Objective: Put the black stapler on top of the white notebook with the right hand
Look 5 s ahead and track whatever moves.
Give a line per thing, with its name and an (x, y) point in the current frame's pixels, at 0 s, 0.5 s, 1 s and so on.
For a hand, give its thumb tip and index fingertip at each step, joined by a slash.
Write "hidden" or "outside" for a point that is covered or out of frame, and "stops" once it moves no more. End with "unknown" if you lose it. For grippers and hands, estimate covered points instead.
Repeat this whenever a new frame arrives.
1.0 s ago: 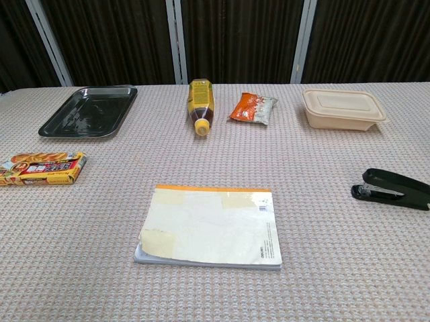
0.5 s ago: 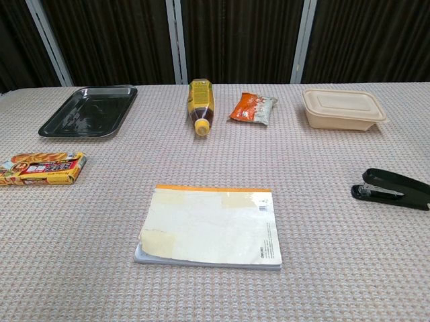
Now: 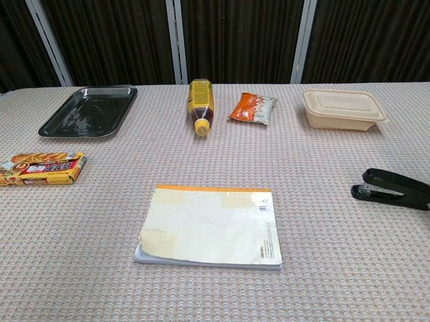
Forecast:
black stapler: (393, 190) (393, 190) (393, 190) (395, 191) (394, 190) (373, 183) (311, 196) (249, 206) (212, 217) (202, 221) (201, 223)
grey five-fingered robot hand: outside (388, 195)/(373, 144) (385, 195)/(374, 158) (389, 196)/(388, 175) (386, 195)/(390, 175) (365, 189)/(369, 167) (303, 204)/(304, 182) (240, 216)/(240, 194) (202, 228)/(201, 206) (192, 232)/(191, 210) (198, 231)/(171, 165)

